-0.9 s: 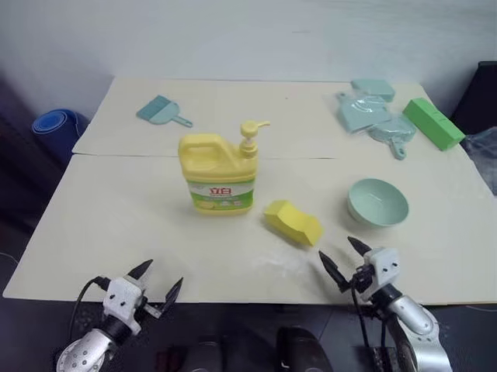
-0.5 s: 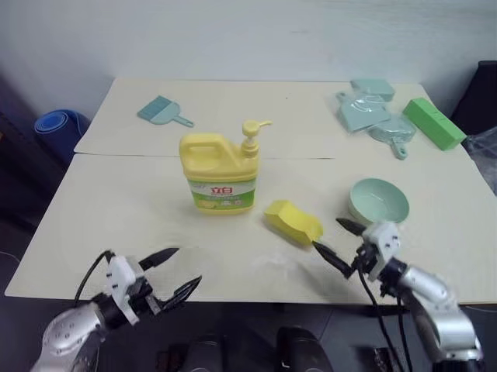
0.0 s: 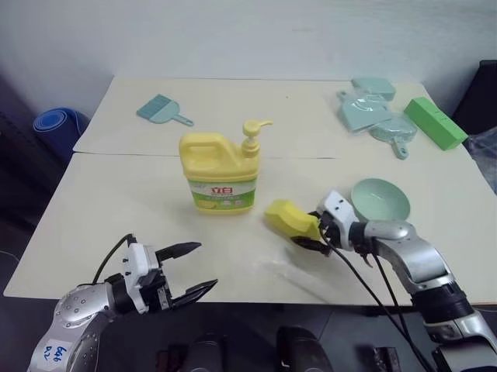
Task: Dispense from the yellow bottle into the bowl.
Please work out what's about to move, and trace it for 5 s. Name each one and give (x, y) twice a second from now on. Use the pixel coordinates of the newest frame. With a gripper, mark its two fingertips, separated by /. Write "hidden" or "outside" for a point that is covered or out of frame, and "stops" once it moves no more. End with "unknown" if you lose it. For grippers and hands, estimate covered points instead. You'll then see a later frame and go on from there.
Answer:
yellow foam block: (295, 222) (304, 212) (467, 188) (436, 208) (434, 209) (432, 209) (432, 209) hidden hidden hidden hidden
light green bowl: (378, 202) (378, 202) (378, 202) (378, 202) (381, 202) (374, 193) (327, 152) (299, 135) (283, 124) (278, 122) (275, 123)
left gripper: (202, 244)/(218, 280) (210, 236)/(226, 272) (231, 226)/(244, 263) (238, 223)/(250, 263) (236, 220)/(251, 258) (234, 202)/(248, 234) (226, 125)/(233, 139) (251, 110)/(253, 114) (265, 103)/(267, 107) (266, 104)/(267, 108) (266, 110)/(268, 114)
right gripper: (290, 238)/(301, 215) (301, 232)/(317, 213) (451, 201)/(471, 186) (410, 198)/(440, 181) (371, 210)/(390, 198) (342, 207)/(352, 201) (306, 179)/(316, 170) (284, 165)/(292, 154) (269, 155)/(276, 143) (265, 153)/(273, 141) (262, 155)/(269, 143)

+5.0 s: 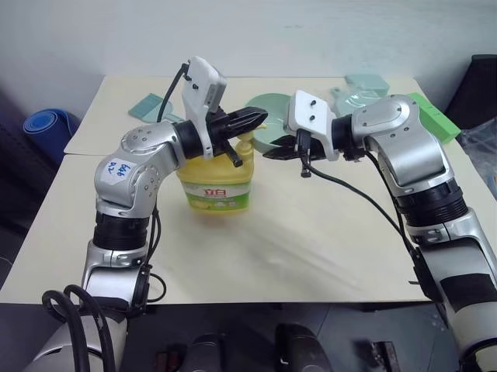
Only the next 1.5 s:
light green bowl: (275, 123) (274, 123) (317, 161) (341, 199)
left gripper: (266, 110)/(268, 114) (262, 113)/(263, 117) (236, 154)/(238, 157) (216, 213)/(222, 227)
right gripper: (262, 155)/(269, 143) (262, 154)/(270, 141) (302, 184)/(312, 175) (323, 229)/(328, 216)

